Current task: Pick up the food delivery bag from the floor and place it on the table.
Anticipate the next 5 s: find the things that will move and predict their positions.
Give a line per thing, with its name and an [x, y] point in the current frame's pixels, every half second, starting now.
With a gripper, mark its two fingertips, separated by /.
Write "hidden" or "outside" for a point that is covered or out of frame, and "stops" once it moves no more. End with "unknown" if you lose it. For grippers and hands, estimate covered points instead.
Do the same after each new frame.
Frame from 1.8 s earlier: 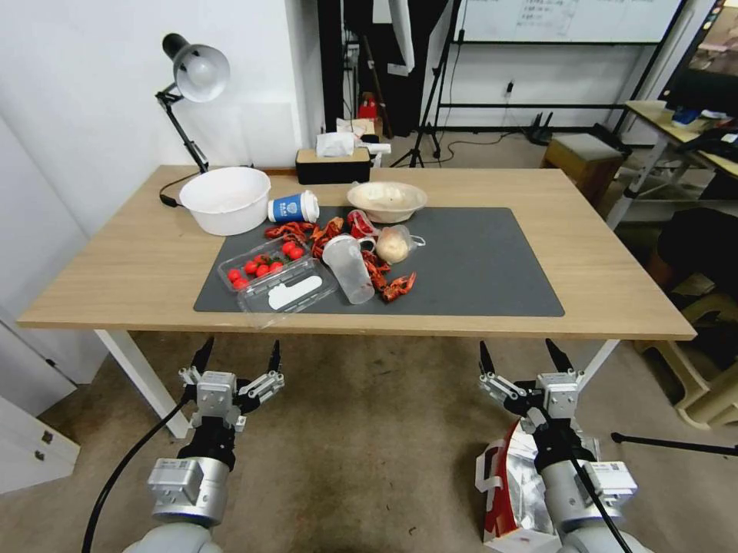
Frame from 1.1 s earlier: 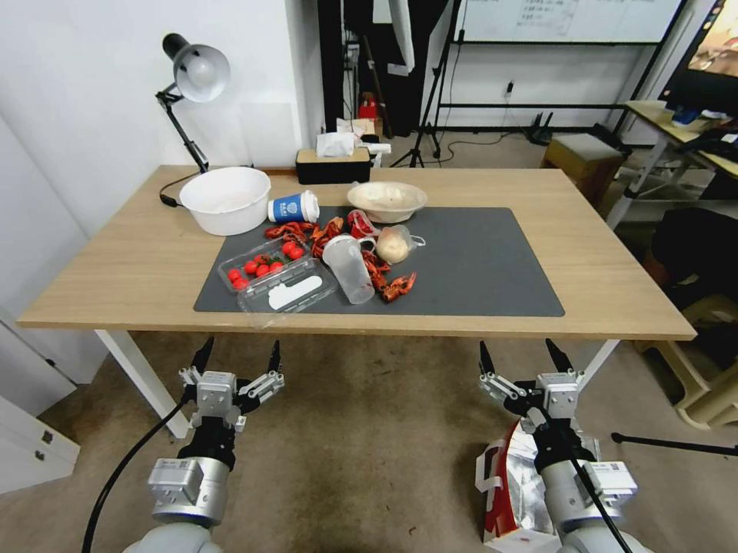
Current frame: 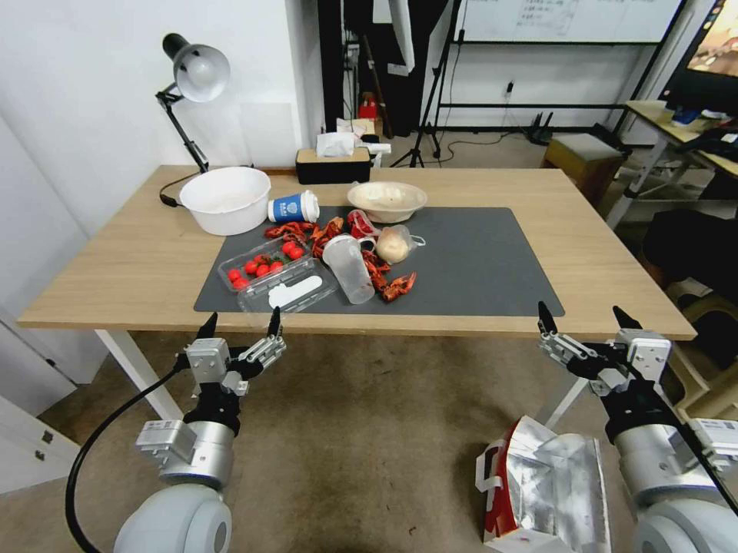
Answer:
red and white delivery bag: [545, 493] [545, 493] [547, 492] [550, 490] [553, 488] [557, 486] [560, 484] [564, 481] [567, 479] [571, 477] [575, 475]
robot's right gripper: [614, 308]/[542, 304] [605, 307]/[535, 305] stops

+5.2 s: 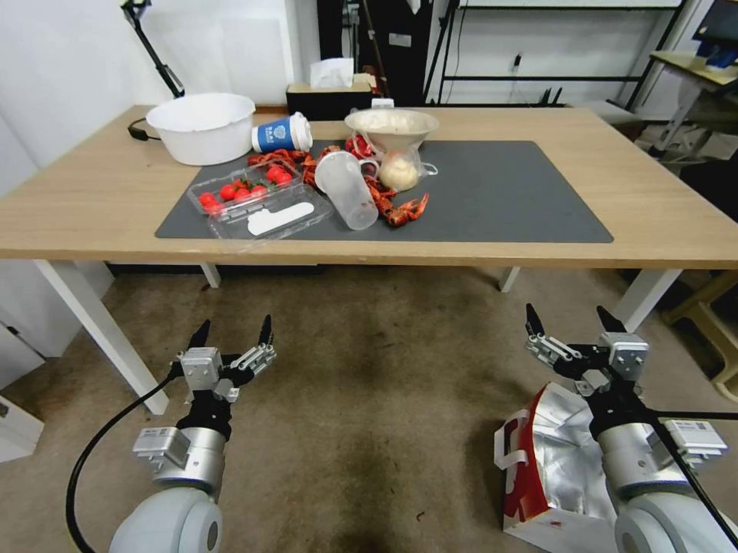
red and white delivery bag: [577, 473] [580, 471] [583, 469] [588, 467] [592, 466] [597, 463] [602, 460] [607, 457] [612, 454] stops
robot's right gripper: [599, 308]/[531, 306] [598, 308]/[530, 306] [598, 309]/[529, 306] [597, 308]/[529, 306] [597, 308]/[529, 306] [597, 309]/[529, 307] [596, 309]/[528, 307] [596, 310]/[528, 308] [595, 311]/[527, 310] [595, 311]/[528, 309] [634, 324]/[562, 322]

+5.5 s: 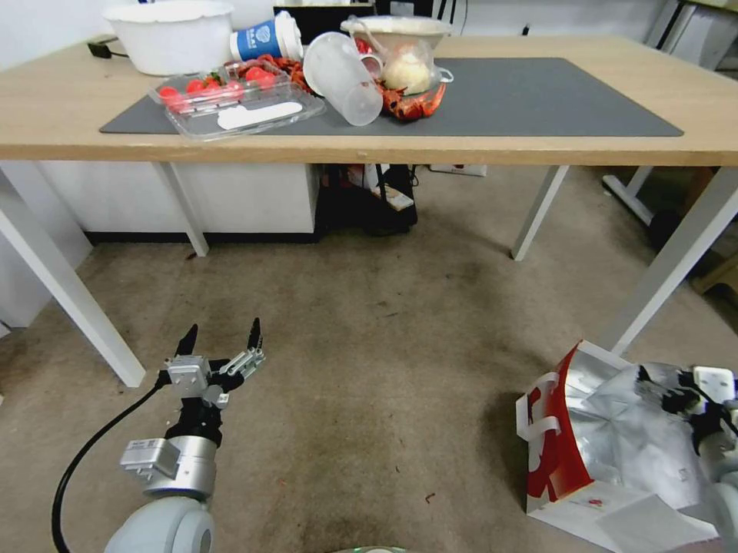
red and white delivery bag: [613, 454] [613, 454] [613, 454] [613, 454] [617, 454] [599, 437] [529, 412] [513, 420] [508, 431] [504, 435] [503, 437]
robot's right gripper: [712, 370]/[636, 362] [730, 399]/[656, 385] [723, 416]/[654, 400] [702, 414]/[665, 406] [682, 415]/[681, 415] [645, 386]/[645, 386] [547, 324]/[547, 324] [486, 306]/[486, 306] [466, 324]/[466, 324] [472, 325]/[472, 325] [470, 330]/[470, 331]

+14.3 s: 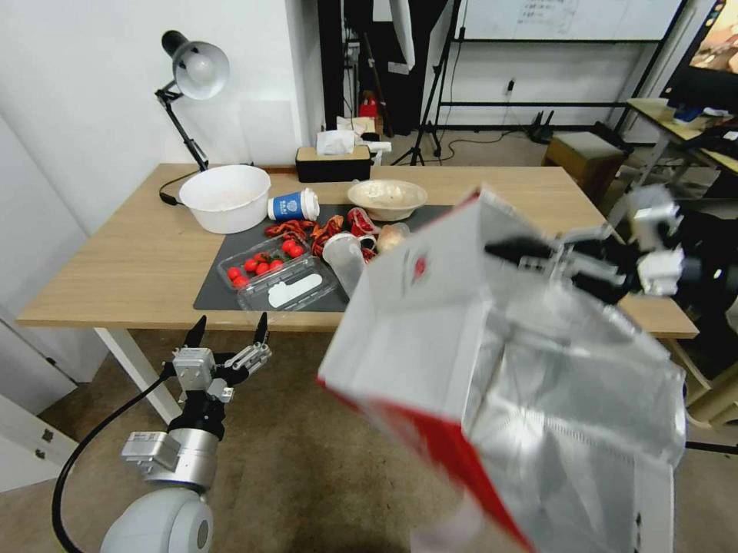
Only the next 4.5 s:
red and white delivery bag: [505, 374] [558, 235] [580, 193] [571, 199] [559, 197] [550, 200] [544, 200] [552, 207] stops
robot's left gripper: [208, 316]/[266, 313] [209, 317]/[267, 314] [211, 317]/[269, 314] [218, 317]/[276, 315] stops
robot's right gripper: [484, 275]/[484, 275] [505, 213]/[505, 213] [593, 89]/[592, 90] [641, 105]/[641, 105] [611, 151]/[610, 151] [611, 165]/[611, 165] [624, 163]/[606, 159] [661, 145]/[617, 139] [638, 139]/[589, 136] [567, 198]/[515, 230]

